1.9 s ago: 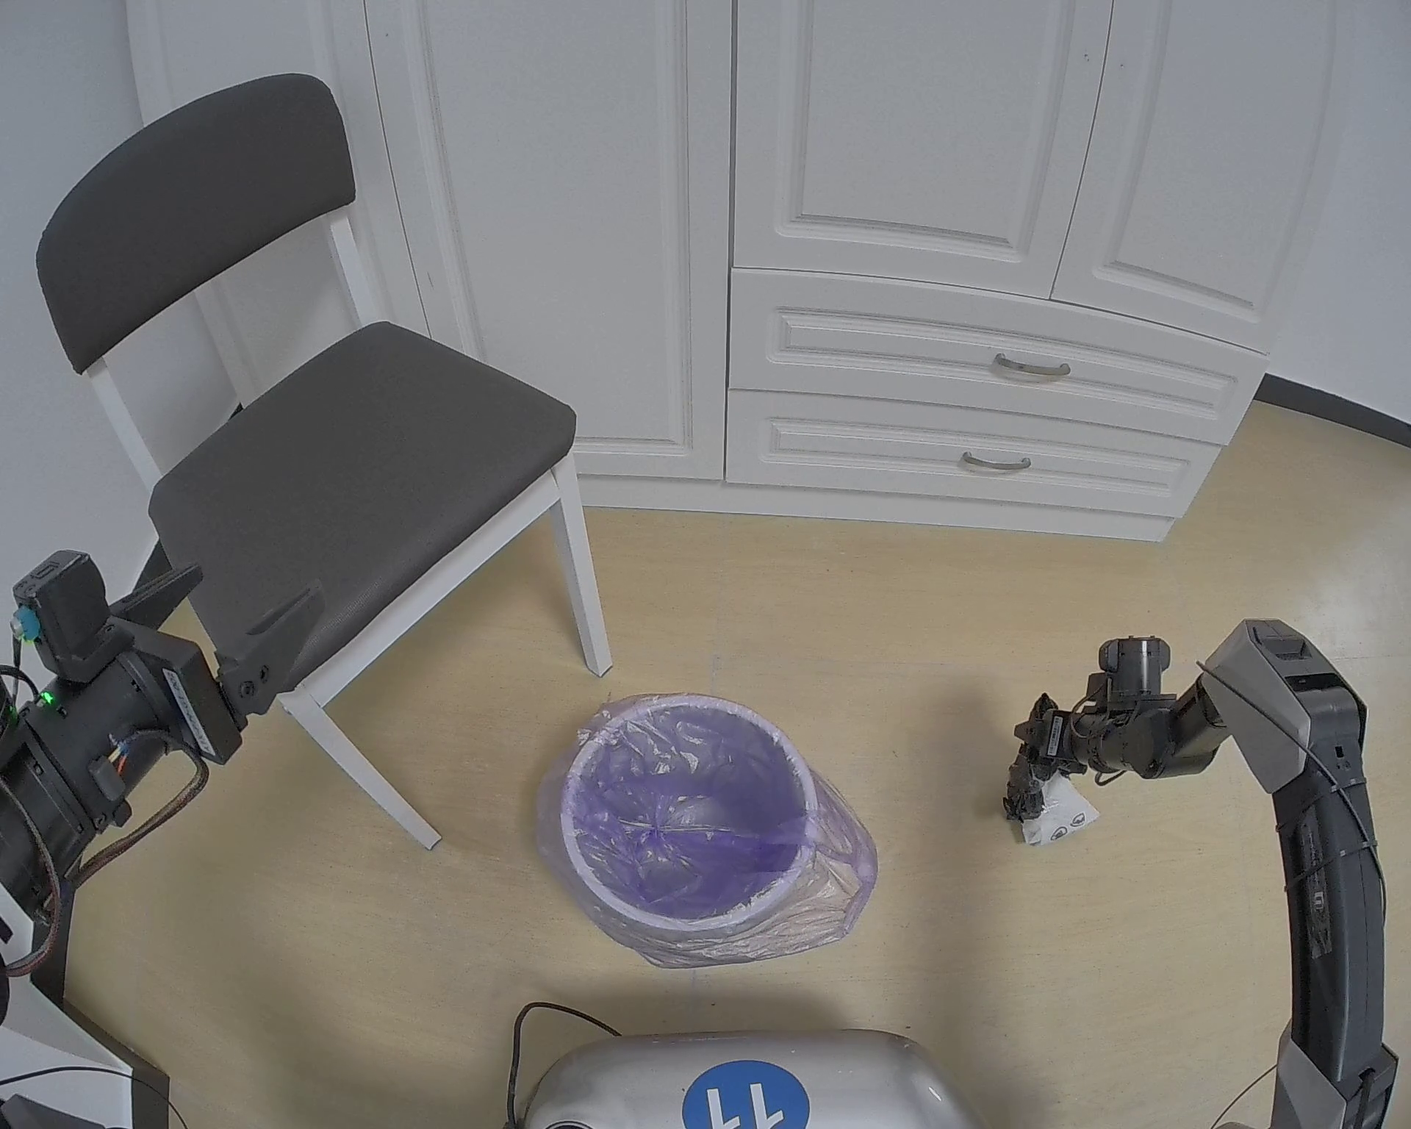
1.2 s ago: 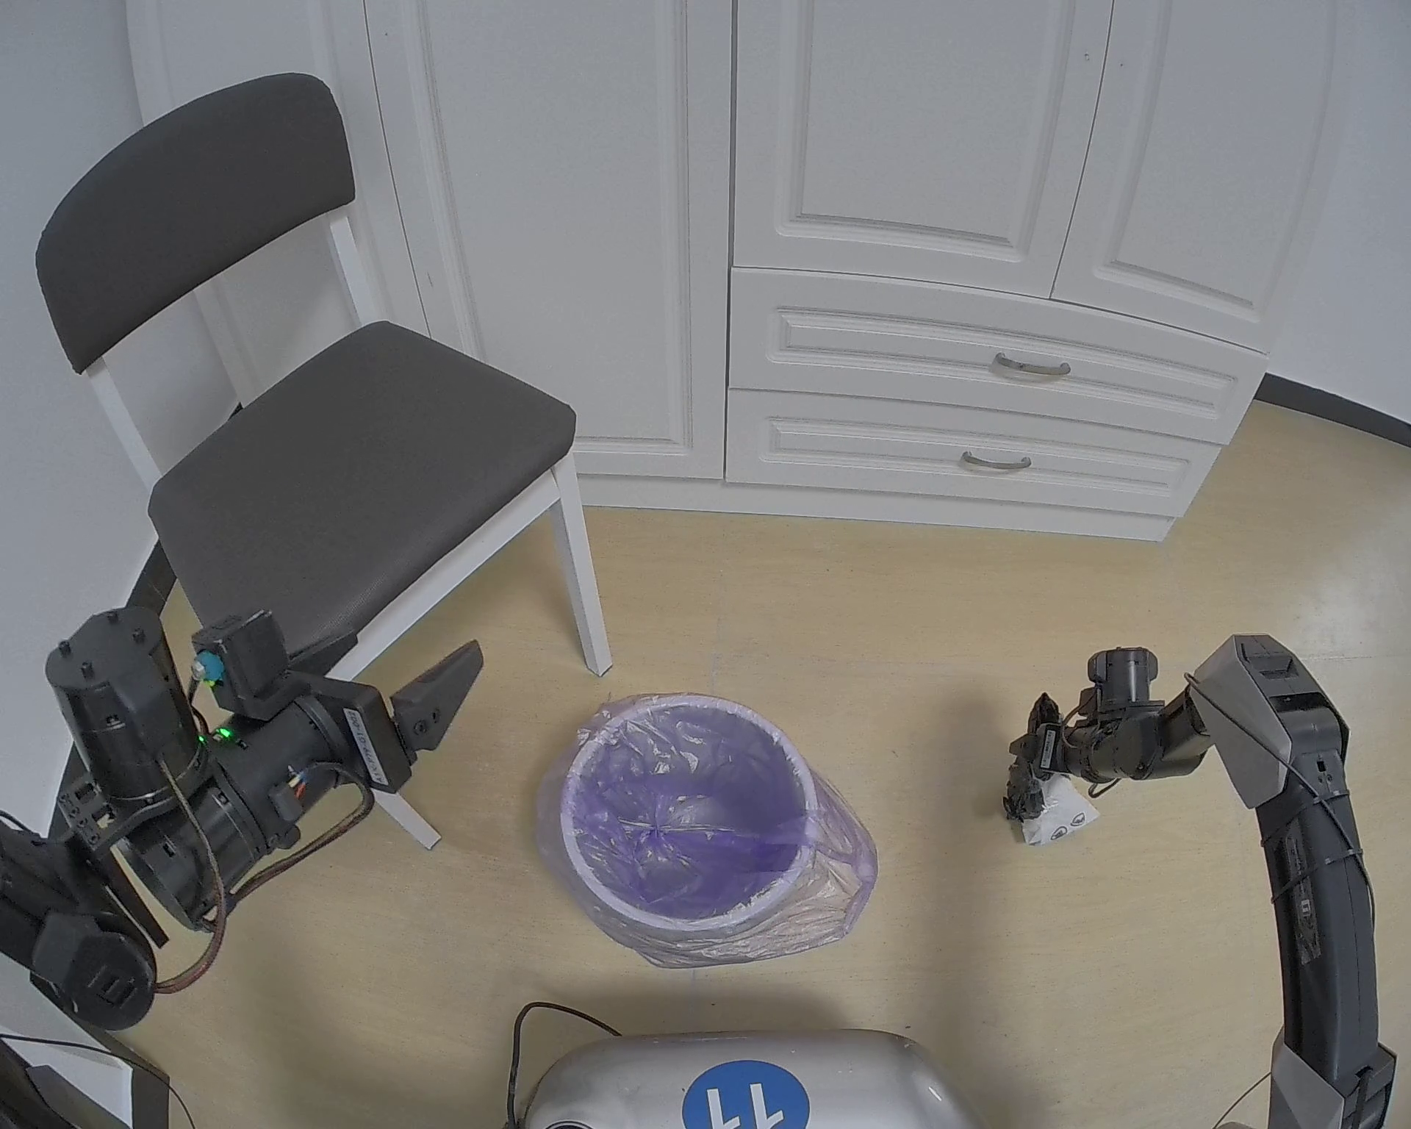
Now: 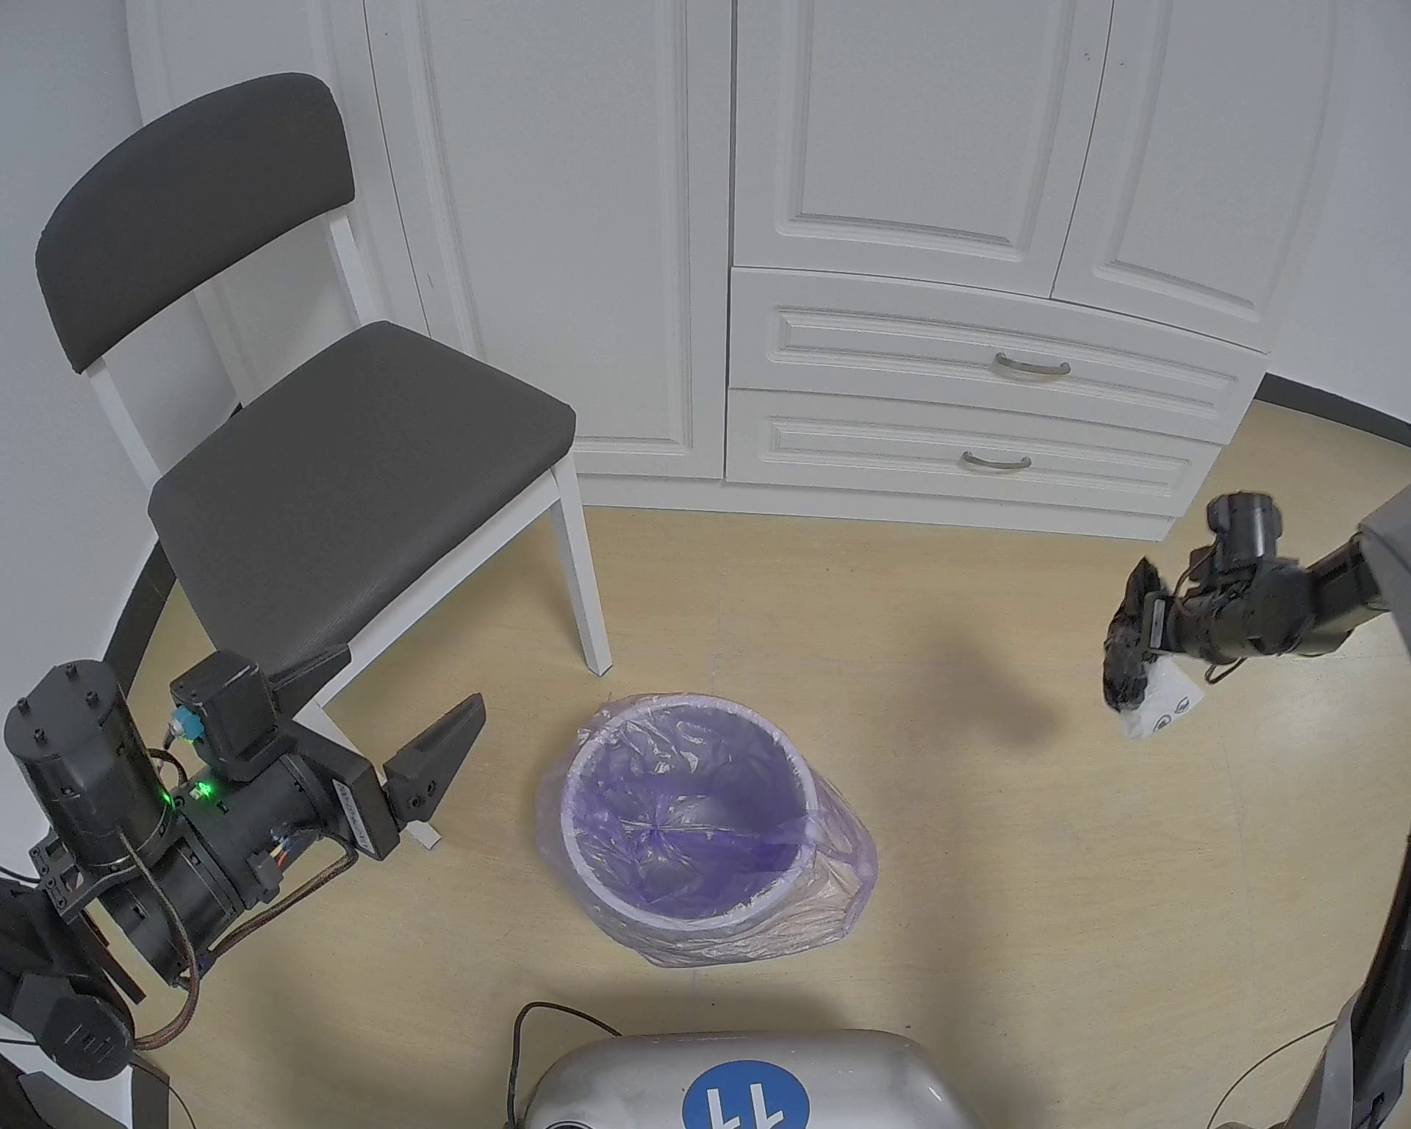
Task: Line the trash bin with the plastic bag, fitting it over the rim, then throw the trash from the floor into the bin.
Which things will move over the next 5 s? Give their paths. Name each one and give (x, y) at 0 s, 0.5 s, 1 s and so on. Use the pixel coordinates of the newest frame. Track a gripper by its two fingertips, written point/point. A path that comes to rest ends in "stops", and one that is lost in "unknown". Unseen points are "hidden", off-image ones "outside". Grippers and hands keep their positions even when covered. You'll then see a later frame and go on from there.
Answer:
crumpled black and white plastic trash: (1149, 655) (1074, 452) (961, 501) (824, 517) (736, 627) (725, 683) (714, 739) (670, 761) (668, 776) (679, 797) (688, 811)
robot's left gripper: (345, 656)/(474, 703) (324, 637)/(454, 687) (303, 617)/(433, 665) (287, 597)/(417, 644) (263, 575)/(393, 625) (221, 561)/(350, 619) (212, 589)/(335, 634) (194, 601)/(297, 635) stops
robot's right gripper: (1151, 636)/(1155, 636) (1100, 440)/(1106, 443) (972, 493)/(978, 493) (822, 492)/(830, 491) (752, 648)/(762, 644) (759, 724)/(767, 723) (725, 716)/(733, 717) (684, 745)/(691, 746) (682, 763)/(688, 764) (698, 821)/(703, 822) (703, 773)/(709, 774)

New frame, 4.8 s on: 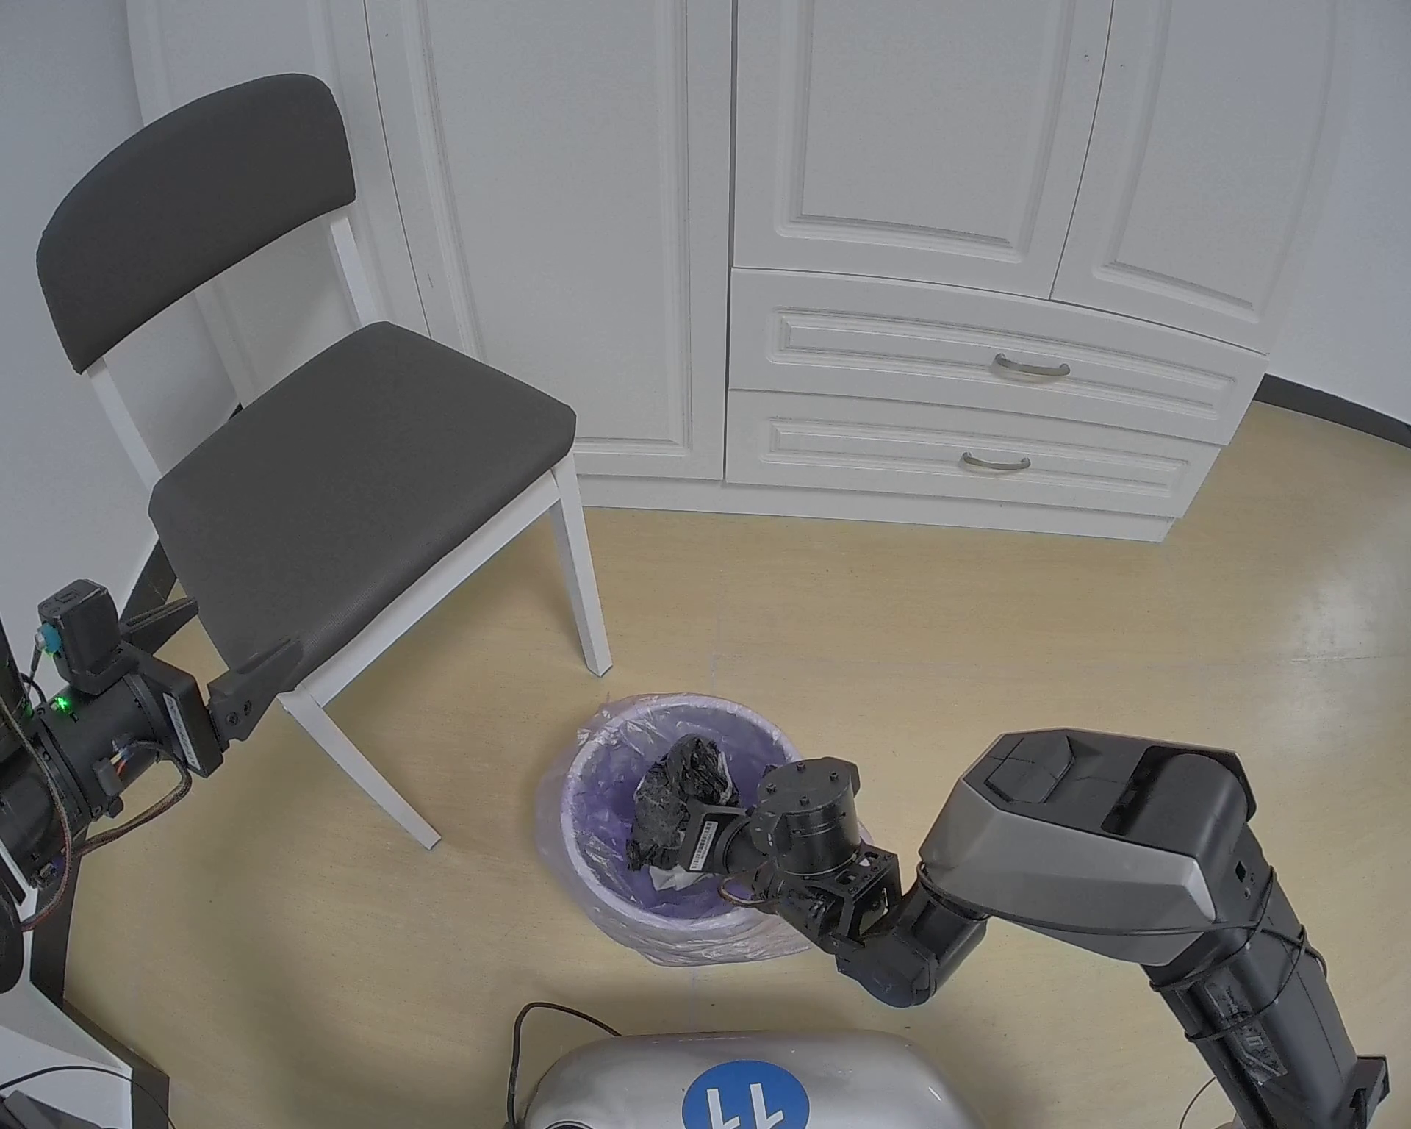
crumpled black and white plastic trash: (686, 809) (691, 814) (696, 819) (696, 819) (691, 821) (687, 824) (682, 827) (678, 830) (673, 832) stops
robot's left gripper: (192, 606)/(292, 639) (194, 608)/(294, 641) (192, 607)/(292, 640) (191, 607)/(291, 640) (191, 607)/(291, 639) (191, 607)/(291, 640) (193, 611)/(293, 644) (193, 611)/(293, 644) (205, 625)/(306, 662) (212, 691)/(313, 734) (155, 730)/(255, 765)
robot's right gripper: (696, 802)/(701, 803) (703, 733)/(708, 734) (709, 802)/(714, 802) (706, 803)/(712, 802) (702, 801)/(708, 801) (654, 806)/(747, 802) (653, 809)/(746, 803) (644, 805)/(737, 798) (696, 826)/(792, 796) (920, 794)/(1018, 765) (1137, 731)/(1234, 719)

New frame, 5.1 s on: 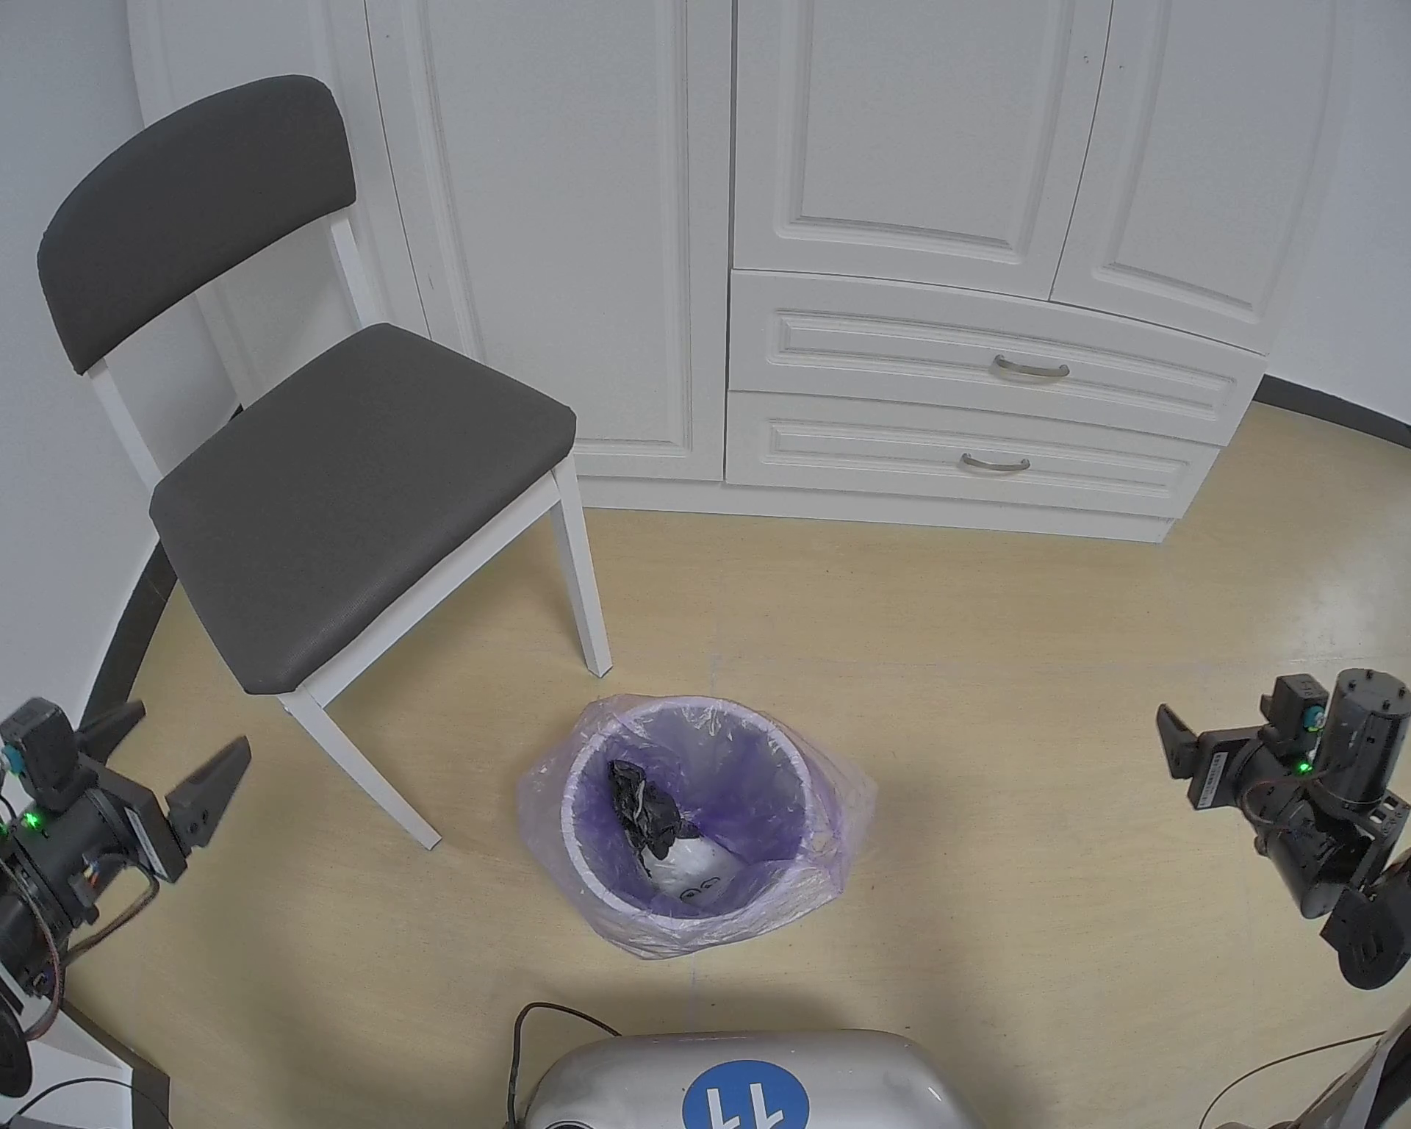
robot's left gripper: (138, 705)/(238, 738) (40, 532)/(133, 554) outside/(29, 508) outside outside outside outside (20, 913)/(116, 959) (61, 946)/(161, 996) stops
robot's right gripper: (1169, 708)/(1265, 700) (1282, 488)/(1370, 514) outside outside outside outside outside outside (1384, 890)/outside (1357, 917)/outside (1343, 930)/outside

